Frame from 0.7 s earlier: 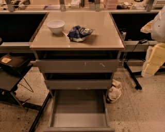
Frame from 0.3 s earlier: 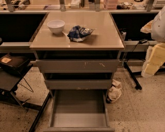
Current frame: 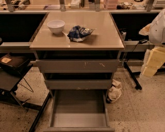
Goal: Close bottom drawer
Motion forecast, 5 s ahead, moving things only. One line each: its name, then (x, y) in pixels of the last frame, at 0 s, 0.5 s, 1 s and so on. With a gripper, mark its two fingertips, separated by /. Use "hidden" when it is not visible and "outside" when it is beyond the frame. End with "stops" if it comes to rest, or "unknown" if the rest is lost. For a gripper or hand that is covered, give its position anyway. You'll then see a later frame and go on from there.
robot gripper with yellow fingers: (143, 78)/(140, 33) (126, 95)/(124, 53) (113, 111)/(111, 75) (100, 127)/(100, 98) (95, 131)/(96, 106) (95, 131)/(96, 109) (96, 131)/(97, 114) (99, 131)/(99, 126) (101, 131)/(102, 131) (103, 131)/(105, 131) (102, 131)/(104, 131)

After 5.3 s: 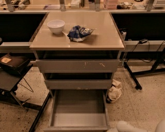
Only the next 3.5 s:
grey drawer: (79, 110) (79, 106) (79, 101) (79, 100) (79, 99) (79, 96) (79, 95) (79, 93)
robot gripper with yellow fingers: (101, 131)/(104, 131) (99, 131)/(102, 125) (98, 131)/(101, 118) (96, 130)/(99, 114) (91, 123)/(93, 109) (90, 121)/(93, 105) (90, 116)/(94, 101) (91, 110)/(95, 97)

